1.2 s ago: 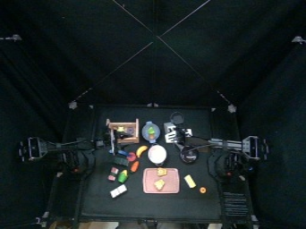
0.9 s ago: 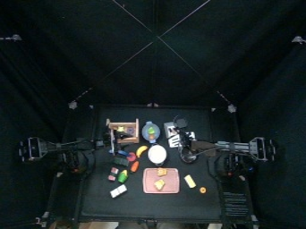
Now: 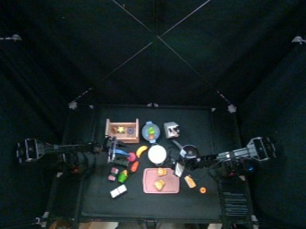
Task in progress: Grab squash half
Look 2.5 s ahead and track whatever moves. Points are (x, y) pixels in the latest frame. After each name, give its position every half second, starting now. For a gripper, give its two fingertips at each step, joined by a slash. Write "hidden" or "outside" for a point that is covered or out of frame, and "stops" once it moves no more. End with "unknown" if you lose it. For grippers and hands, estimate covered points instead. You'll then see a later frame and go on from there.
robot's right gripper: (165, 169)/(167, 161) (164, 175)/(165, 167) (162, 178)/(164, 167) (161, 179)/(162, 168) stops

